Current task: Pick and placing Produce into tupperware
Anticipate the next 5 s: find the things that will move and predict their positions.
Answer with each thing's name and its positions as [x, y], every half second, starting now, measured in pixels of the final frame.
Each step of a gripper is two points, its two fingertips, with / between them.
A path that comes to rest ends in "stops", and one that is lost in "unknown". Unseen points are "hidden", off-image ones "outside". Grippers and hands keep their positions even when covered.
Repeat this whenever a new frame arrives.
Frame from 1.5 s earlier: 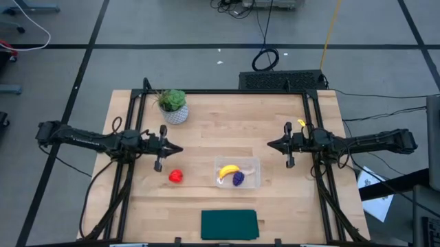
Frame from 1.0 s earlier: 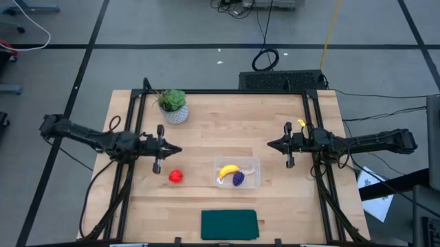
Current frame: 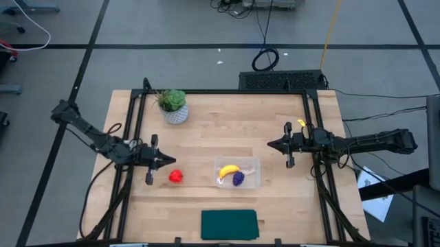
robot's left gripper: [176, 160]/[176, 161] [175, 157]/[175, 162] [174, 159]/[173, 169] [174, 157]/[173, 169] [171, 159]/[172, 170] [164, 156]/[166, 165] [163, 154]/[166, 163] [164, 153]/[167, 163] [168, 157]/[170, 167] stops

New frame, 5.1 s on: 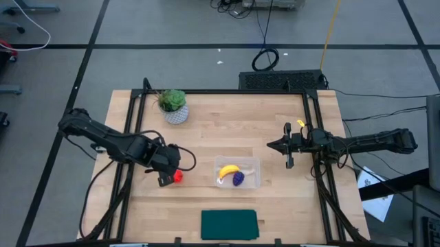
robot's left gripper: [171, 158]/[174, 169] [170, 159]/[174, 176] [172, 161]/[176, 178] [175, 165]/[178, 182] [176, 165]/[179, 181] [176, 165]/[179, 182] [175, 166]/[179, 182] [175, 166]/[178, 182] [175, 165]/[179, 181] [174, 165]/[177, 179] [174, 165]/[176, 177]

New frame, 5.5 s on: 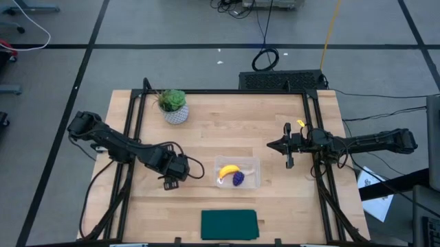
red toy tomato: hidden hidden hidden hidden [171, 152] [175, 147] [174, 145] [178, 146] [181, 148] [184, 149] [187, 149]
robot's left gripper: [175, 162]/[176, 175] [175, 161]/[176, 174] [175, 157]/[176, 170] [173, 151]/[174, 164] [172, 145]/[173, 158] [175, 139]/[174, 154] [173, 136]/[171, 151] [178, 139]/[177, 153] [183, 143]/[182, 156] stops

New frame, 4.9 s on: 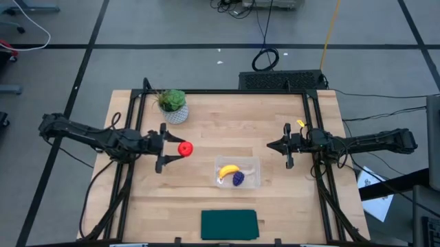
red toy tomato: [186, 149] [190, 149] [198, 149] [204, 150] [208, 150] [224, 156] [238, 161] [248, 165] [239, 170] [230, 175] [230, 177]
robot's left gripper: [185, 142]/[184, 156] [191, 142]/[190, 157] [198, 141]/[196, 156] [206, 142]/[204, 156] [210, 143]/[207, 157] [225, 150]/[221, 164] [239, 154]/[236, 168] [250, 159]/[246, 172] [239, 162]/[236, 174] [231, 170]/[227, 181] [232, 172]/[228, 183]

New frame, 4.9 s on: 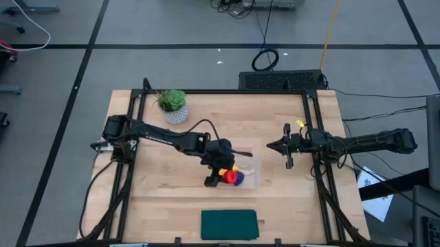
robot's left gripper: [232, 171]/[228, 183] [234, 170]/[230, 182] [233, 168]/[229, 180] [232, 172]/[227, 183] [231, 172]/[226, 184] [231, 175]/[226, 186] [232, 176]/[227, 188] [234, 172]/[227, 187] [236, 167]/[229, 182] [231, 166]/[230, 169] [229, 157]/[229, 158]

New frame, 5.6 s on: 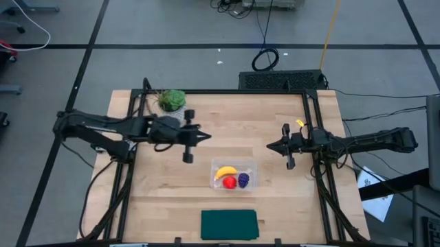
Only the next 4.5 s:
robot's left gripper: [212, 136]/[212, 136] [198, 135]/[198, 135] [194, 127]/[194, 127] [184, 127]/[184, 127] [182, 125]/[182, 125] [179, 140]/[179, 140] [175, 137]/[175, 137] [175, 137]/[175, 137] [171, 138]/[171, 138] [173, 144]/[173, 144]

